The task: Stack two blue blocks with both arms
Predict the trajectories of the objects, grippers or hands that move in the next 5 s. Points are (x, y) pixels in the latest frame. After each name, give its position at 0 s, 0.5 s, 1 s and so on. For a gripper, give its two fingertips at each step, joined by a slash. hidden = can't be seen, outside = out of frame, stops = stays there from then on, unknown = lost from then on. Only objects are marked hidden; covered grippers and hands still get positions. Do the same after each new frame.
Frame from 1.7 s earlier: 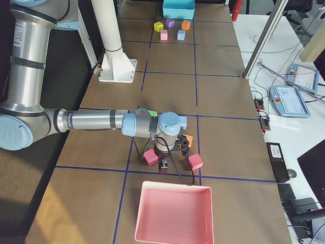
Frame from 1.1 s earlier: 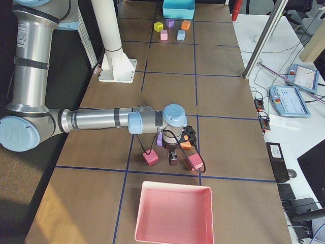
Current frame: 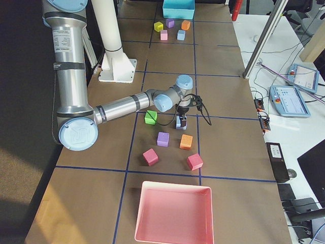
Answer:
light blue block: (181, 123) (181, 123) (181, 123) (181, 123) (181, 123) (180, 100) (179, 74) (178, 71) stops
robot's right gripper: (180, 114)/(182, 126) (179, 115)/(182, 127) (179, 116)/(182, 127) (179, 118)/(181, 129) (179, 119)/(181, 129) (183, 104)/(185, 110) (179, 72)/(179, 77) (175, 67)/(174, 71) (175, 68)/(174, 73) (177, 65)/(176, 72) (187, 62)/(188, 70)

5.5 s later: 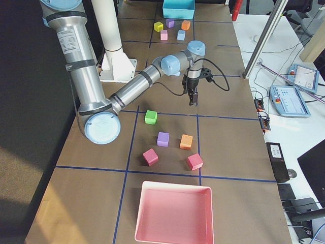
light blue block: (181, 35) (181, 35) (181, 35) (181, 35) (181, 35) (181, 35) (183, 36) (184, 38) (183, 43) (180, 52) (176, 60)
robot's left gripper: outside (184, 4)/(182, 7) (181, 17)/(180, 22) (181, 27)/(180, 32) (182, 30)/(179, 35) (182, 31)/(179, 36) (182, 34)/(180, 39) (184, 36)/(183, 39) (183, 45)/(182, 49) (179, 59)/(179, 63) (176, 62)/(175, 67)
robot's right gripper: (185, 94)/(191, 105) (166, 129)/(172, 143) (154, 145)/(159, 161) (154, 146)/(159, 163) stops

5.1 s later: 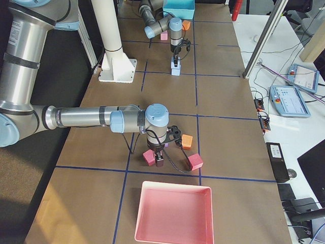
robot's left gripper: (175, 63)/(175, 67) (175, 63)/(175, 68) (176, 64)/(176, 68) (177, 62)/(176, 68) (181, 51)/(181, 58) (185, 25)/(182, 30) outside/(182, 2) outside stops
robot's right gripper: (154, 148)/(158, 164) (154, 149)/(158, 165) (154, 149)/(158, 165) (154, 149)/(158, 165) (154, 149)/(158, 166) (154, 155)/(158, 171) stops

